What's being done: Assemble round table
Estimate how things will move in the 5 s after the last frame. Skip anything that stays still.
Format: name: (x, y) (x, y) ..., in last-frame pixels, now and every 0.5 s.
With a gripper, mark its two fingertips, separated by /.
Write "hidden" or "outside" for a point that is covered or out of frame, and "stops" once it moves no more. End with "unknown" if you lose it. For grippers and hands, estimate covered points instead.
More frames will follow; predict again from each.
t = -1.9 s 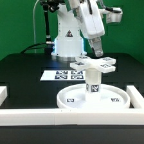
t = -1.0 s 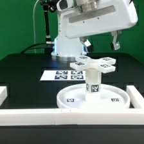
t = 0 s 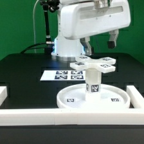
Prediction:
gripper: (92, 54)/(111, 48) (96, 55)/(105, 50) (99, 59)/(100, 53) (97, 62)/(95, 56) (90, 62)/(92, 56) (92, 66)/(95, 59) (92, 69)/(95, 62) (92, 68)/(94, 63) (87, 68)/(98, 63) (86, 68)/(102, 64) (86, 67)/(103, 65)

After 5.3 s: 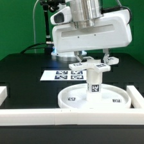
gripper: (86, 67)/(102, 66) (89, 66)/(102, 66) (92, 65)/(98, 67) (96, 65)/(94, 68) (97, 63)/(94, 66) (99, 53)/(98, 56) (97, 54)/(110, 54) (94, 54)/(115, 52) (91, 53)/(116, 49) (91, 55)/(114, 49) (93, 58)/(107, 51)

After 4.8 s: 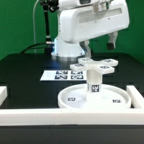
gripper: (92, 56)/(109, 50) (96, 59)/(105, 53) (96, 63)/(100, 56) (93, 66)/(98, 59) (93, 68)/(98, 60) (93, 68)/(97, 62) (93, 68)/(97, 62) (86, 68)/(99, 63) (87, 67)/(103, 64) (87, 66)/(104, 65) (89, 66)/(102, 66)

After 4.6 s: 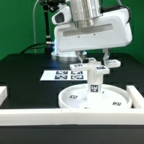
gripper: (88, 66)/(103, 65) (90, 66)/(102, 66) (93, 65)/(99, 67) (98, 63)/(96, 66) (100, 63)/(94, 67) (105, 62)/(94, 66) (109, 61)/(95, 67) (112, 54)/(101, 60) (106, 56)/(109, 58) (103, 55)/(118, 54) (97, 57)/(121, 52)

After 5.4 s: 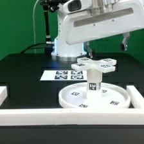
white cross-shaped table base: (94, 67) (94, 67) (94, 67) (94, 67) (94, 67) (94, 67) (93, 67) (92, 66) (90, 66) stops
white cylindrical table leg: (94, 86) (94, 86) (94, 86) (94, 86) (94, 86) (94, 86) (93, 85) (92, 85) (90, 84) (89, 84) (89, 85)
white round tabletop: (94, 97) (94, 97) (94, 97) (94, 97) (94, 97) (94, 97) (94, 97) (92, 96) (90, 96) stops
gripper: (96, 56)/(121, 51) (96, 58)/(117, 51) (98, 59)/(109, 52) (98, 61)/(101, 55) (93, 65)/(95, 58) (93, 67)/(95, 60) (92, 69)/(94, 63) (92, 69)/(94, 64) (85, 69)/(94, 63) (83, 68)/(96, 64) (80, 68)/(97, 65)

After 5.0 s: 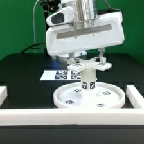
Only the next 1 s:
white cross-shaped table base: (89, 66) (90, 66) (92, 66)
white cylindrical table leg: (89, 85) (91, 85) (93, 85)
white round tabletop: (89, 97) (92, 97) (94, 97)
gripper: (80, 68)/(97, 65) (82, 67)/(98, 66) (85, 67)/(100, 66)

